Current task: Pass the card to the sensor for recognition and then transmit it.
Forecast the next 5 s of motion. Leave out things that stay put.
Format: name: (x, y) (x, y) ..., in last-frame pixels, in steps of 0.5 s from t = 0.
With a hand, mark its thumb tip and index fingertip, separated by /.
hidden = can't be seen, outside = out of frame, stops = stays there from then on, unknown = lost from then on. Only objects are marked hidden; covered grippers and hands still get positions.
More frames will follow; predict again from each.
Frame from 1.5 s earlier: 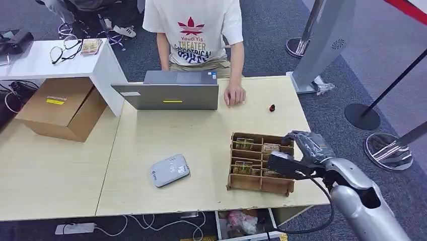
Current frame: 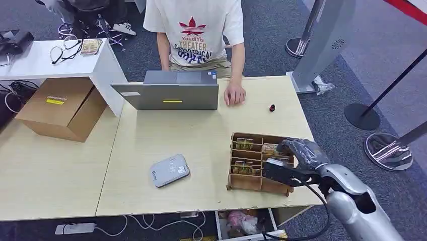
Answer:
small printed card: (278, 163) (278, 163) (278, 163) (279, 164) (280, 165) (282, 157) hidden (289, 98) (276, 93) (261, 98) (258, 106)
five-fingered robot hand: (279, 166)/(277, 150) (278, 169)/(275, 154) (276, 171)/(273, 157) (277, 168)/(275, 159) (278, 166)/(276, 162) (279, 156)/(277, 151) (283, 132)/(281, 126) (288, 101)/(285, 94) (278, 86)/(275, 78) (263, 91)/(260, 85) (259, 100)/(256, 92)
human hand: (227, 104)/(232, 105) (227, 104)/(232, 105) (227, 104)/(232, 105) (227, 104)/(232, 105) (228, 105)/(232, 105) (228, 105)/(232, 105) (227, 97)/(232, 99) (237, 83)/(248, 89) (258, 79)/(269, 86) (253, 92)/(263, 104) (246, 102)/(257, 111)

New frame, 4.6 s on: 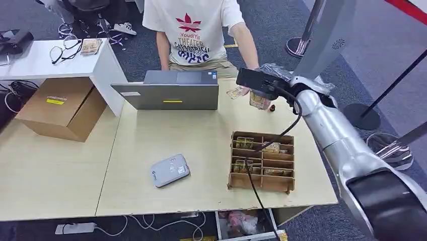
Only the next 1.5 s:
small printed card: (259, 100) (258, 107) (245, 89) (234, 75)
five-fingered robot hand: (261, 93)/(258, 87) (258, 101)/(256, 94) (250, 107)/(255, 81) (243, 112)/(254, 70)
human hand: (251, 95)/(261, 108) (245, 104)/(256, 112) (239, 84)/(242, 95) (234, 69)/(231, 82)

